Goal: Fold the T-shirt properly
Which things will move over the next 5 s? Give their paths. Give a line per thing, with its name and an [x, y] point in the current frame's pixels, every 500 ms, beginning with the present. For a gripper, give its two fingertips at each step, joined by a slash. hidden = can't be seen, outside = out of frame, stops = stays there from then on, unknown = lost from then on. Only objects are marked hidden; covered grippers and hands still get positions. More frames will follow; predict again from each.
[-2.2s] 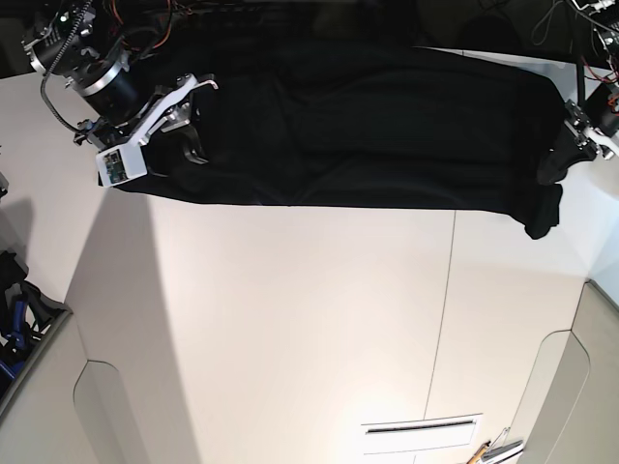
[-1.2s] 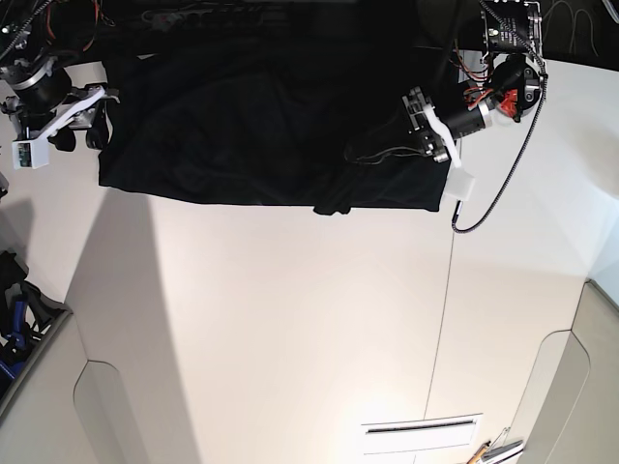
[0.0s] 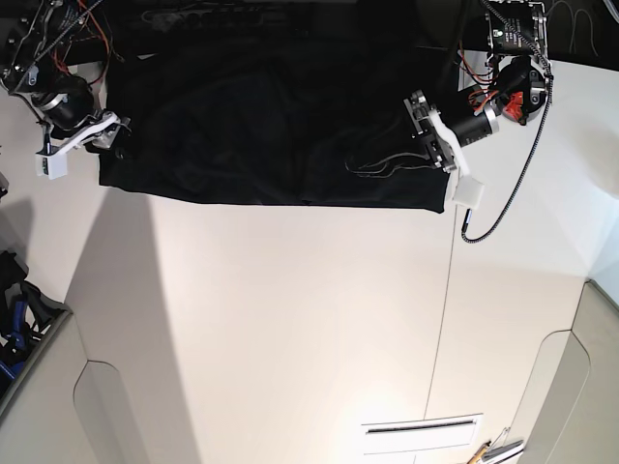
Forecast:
black T-shirt with sun print: [279, 124] [279, 124] [279, 124] [279, 124] [282, 125] [324, 128] [354, 132] [362, 134] stops
robot's left gripper: [363, 170]/[352, 161] [363, 170]/[352, 161] [363, 170]/[352, 161] [363, 172]/[352, 162] [430, 191]/[421, 186] [461, 162]/[460, 161] [461, 156]/[460, 156] [461, 154]/[460, 153] [461, 154]/[460, 154] [459, 167]/[458, 167] [455, 169]/[447, 165]
robot's right gripper: [136, 164]/[109, 158] [143, 161]/[118, 154] [127, 153]/[98, 147] [135, 138]/[110, 132] [136, 148]/[135, 148] [241, 179]/[239, 180] [384, 175]/[382, 176] [398, 183]/[396, 184] [460, 154]/[442, 171] [441, 194]/[417, 220] [231, 238]/[203, 246]

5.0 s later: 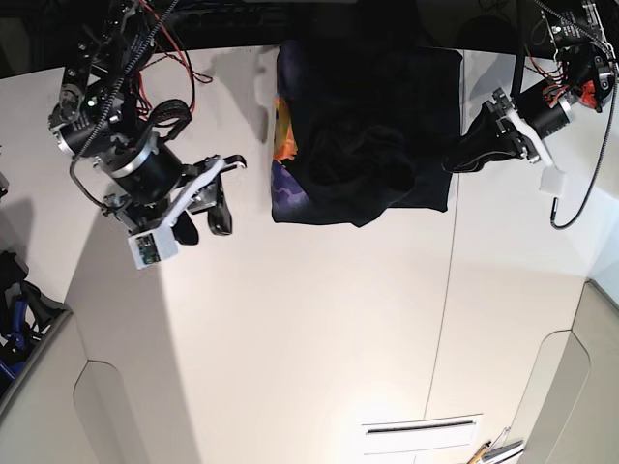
black T-shirt with sun print: [364, 132] [364, 132] [364, 132] [364, 133] [365, 133] [368, 133] [369, 132] [369, 132] [369, 143] [370, 149] [371, 150]
robot's left gripper: [455, 169]/[447, 165] [402, 170]/[386, 151] [373, 148]/[355, 127] [385, 120]/[384, 118] [433, 135]/[431, 133] [475, 132]/[459, 118] [449, 127]/[448, 127] [393, 74]/[392, 73] [433, 145]/[432, 145] [457, 228]/[456, 227] [522, 247]/[521, 247]
robot's right gripper: [231, 238]/[203, 246] [227, 167]/[201, 174] [227, 167]/[202, 174] [227, 168]/[201, 175] [227, 168]/[201, 175] [227, 172]/[201, 179] [265, 246]/[265, 247] [311, 249]/[310, 249] [294, 175]/[294, 175] [261, 206]/[260, 206] [397, 178]/[396, 178]

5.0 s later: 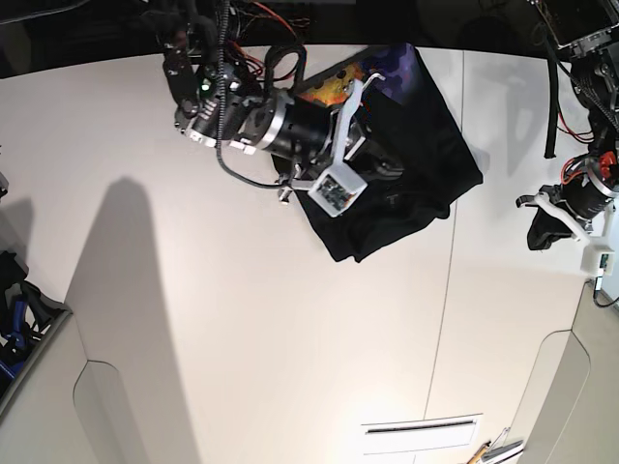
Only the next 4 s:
black T-shirt with sun print: [371, 150] [338, 172] [215, 201] [172, 204] [154, 201] [147, 199] stops
robot's left gripper: [522, 247]/[521, 247] [521, 245]/[520, 245] [519, 247]/[519, 247] [519, 248]/[518, 248] [520, 268]/[519, 267] [510, 149]/[509, 148] outside outside outside
robot's right gripper: [397, 178]/[396, 178] [338, 171]/[338, 171] [206, 204]/[206, 204] [142, 204]/[142, 204] [127, 269]/[126, 269] [134, 133]/[133, 133] outside outside [188, 16]/[188, 16]

